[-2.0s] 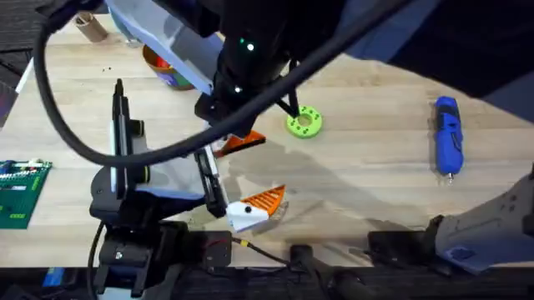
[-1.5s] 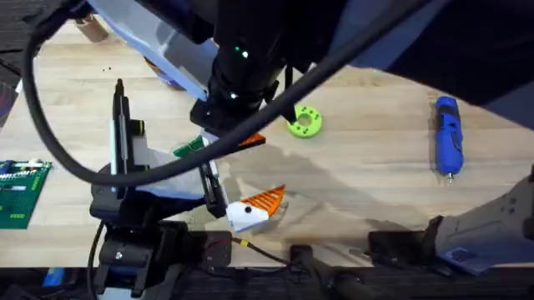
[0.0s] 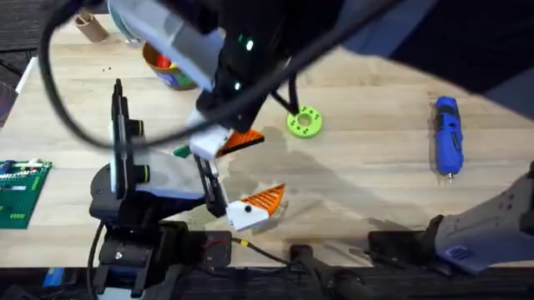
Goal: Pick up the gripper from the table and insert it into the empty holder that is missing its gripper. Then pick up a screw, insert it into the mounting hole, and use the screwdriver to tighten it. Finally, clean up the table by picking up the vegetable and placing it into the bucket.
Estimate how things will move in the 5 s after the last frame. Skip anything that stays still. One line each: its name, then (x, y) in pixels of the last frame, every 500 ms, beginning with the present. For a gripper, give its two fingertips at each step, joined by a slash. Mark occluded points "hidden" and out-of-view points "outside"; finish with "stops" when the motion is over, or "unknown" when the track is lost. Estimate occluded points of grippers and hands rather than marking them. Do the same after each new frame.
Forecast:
blue electric screwdriver: (449, 137) (449, 137) (449, 137) (449, 137) (449, 137) (449, 137) (449, 137) (449, 137) (449, 137) (450, 134) (461, 122)
small black screw: hidden (224, 137) (227, 145) (229, 152) (231, 160) stops
left gripper: (265, 137)/(285, 184) (265, 137)/(285, 184) (268, 144)/(281, 176) (271, 151)/(278, 169) (274, 158)/(275, 161) stops
right gripper: (215, 151)/(239, 132) (251, 77)/(300, 55) (325, 81)/(377, 73) (399, 84)/(453, 91) (473, 88)/(529, 108) (443, 107)/(494, 121) (424, 117)/(471, 126) (421, 117)/(465, 124) (421, 122)/(463, 129) (438, 120)/(462, 126) (452, 106)/(475, 116)

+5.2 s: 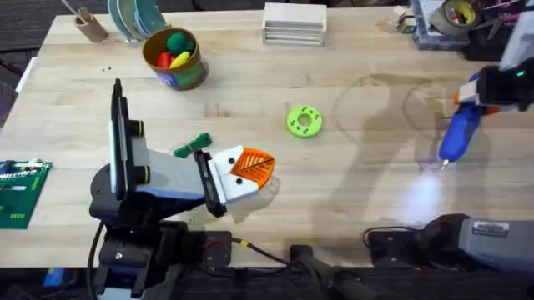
blue electric screwdriver: (466, 118) (471, 65) (429, 44) (320, 44) (241, 50) (229, 62) (219, 71) (218, 73) (216, 75) (222, 64) (229, 51)
right gripper: (457, 100)/(480, 112) (464, 42)/(488, 49) (437, 6)/(459, 12) (314, 4)/(333, 3) (221, 17)/(238, 8) (205, 42)/(225, 27) (192, 62)/(213, 42) (191, 63)/(212, 43) (190, 65)/(211, 45) (195, 50)/(216, 29) (203, 31)/(224, 8)

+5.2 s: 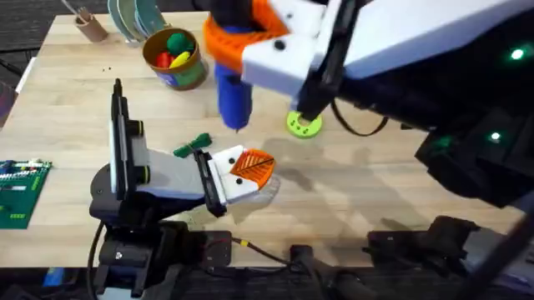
blue electric screwdriver: (232, 46) (273, 51) (313, 57) (337, 64) (336, 75) stops
small black screw: (231, 160) (231, 160) (231, 160) (231, 160) (231, 160) (231, 160) (228, 150) (225, 139) (216, 135) (164, 136) hidden
left gripper: (274, 158)/(275, 161) (274, 158)/(275, 161) (274, 158)/(275, 161) (274, 158)/(275, 161) (274, 158)/(275, 161) (274, 158)/(275, 161) (269, 149)/(279, 172) (266, 139)/(284, 182) (257, 133)/(280, 168) (205, 128)/(244, 136) (187, 126)/(225, 141)
right gripper: (206, 23)/(227, 0) (253, 41)/(266, 19) (299, 58)/(305, 38) (327, 73)/(328, 53) (326, 84)/(326, 59) (322, 98)/(330, 48) (347, 75)/(339, 20) (352, 65)/(342, 11) (345, 65)/(334, 13) (344, 65)/(332, 14) (348, 78)/(329, 33)

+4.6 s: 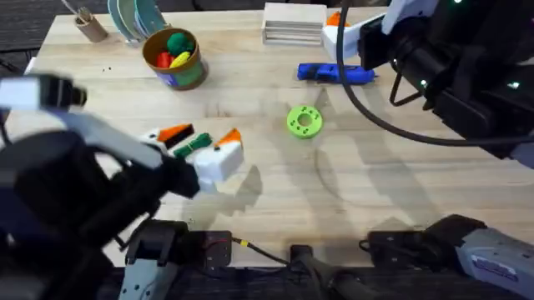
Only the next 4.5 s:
green toy vegetable bundle: (193, 145) hidden (192, 147) (191, 147) (190, 147) (191, 136) (183, 103) (172, 65) (164, 37) (164, 46)
left gripper: (193, 127)/(235, 129) (185, 125)/(222, 143) (185, 133)/(223, 153) (185, 135)/(227, 156) (189, 142)/(199, 148) (189, 131)/(199, 137) (180, 99)/(190, 103) (168, 61)/(179, 64) (159, 33)/(172, 35) (155, 39)/(179, 43)
right gripper: (344, 65)/(332, 14) (349, 82)/(329, 37) (349, 82)/(329, 37) (349, 82)/(329, 37) (349, 82)/(329, 37) (349, 82)/(329, 38) (350, 83)/(330, 40) (351, 85)/(332, 42) stops

